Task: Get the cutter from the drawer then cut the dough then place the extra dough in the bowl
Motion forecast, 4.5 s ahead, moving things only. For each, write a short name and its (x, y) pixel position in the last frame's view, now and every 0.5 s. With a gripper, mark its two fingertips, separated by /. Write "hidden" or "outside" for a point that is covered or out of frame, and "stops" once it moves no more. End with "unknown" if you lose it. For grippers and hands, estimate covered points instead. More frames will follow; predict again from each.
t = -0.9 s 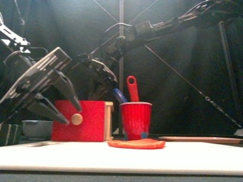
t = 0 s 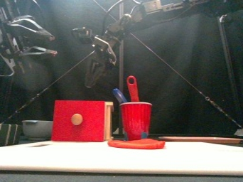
red wooden drawer box: (82, 121) (82, 121) (82, 121) (82, 121) (82, 121) (82, 121) (90, 116) (92, 117) (91, 120) (91, 120)
round metal cutter: hidden hidden hidden hidden hidden hidden (88, 84) (94, 79) (123, 72) (164, 88)
left gripper: (54, 38)/(57, 53) (51, 55)/(53, 68) (51, 57)/(53, 70) (50, 58)/(52, 71) (50, 58)/(52, 71) (50, 60)/(52, 73) (50, 61)/(52, 73) (51, 62)/(53, 75) (54, 66)/(55, 78) (57, 69)/(57, 80)
right gripper: (87, 86)/(90, 87) (76, 90)/(82, 93) (77, 94)/(83, 97) (77, 101)/(83, 105) (79, 108)/(85, 111) (84, 113)/(87, 115) (88, 87)/(92, 88) (97, 68)/(101, 70) (124, 59)/(128, 61) (161, 73)/(165, 75)

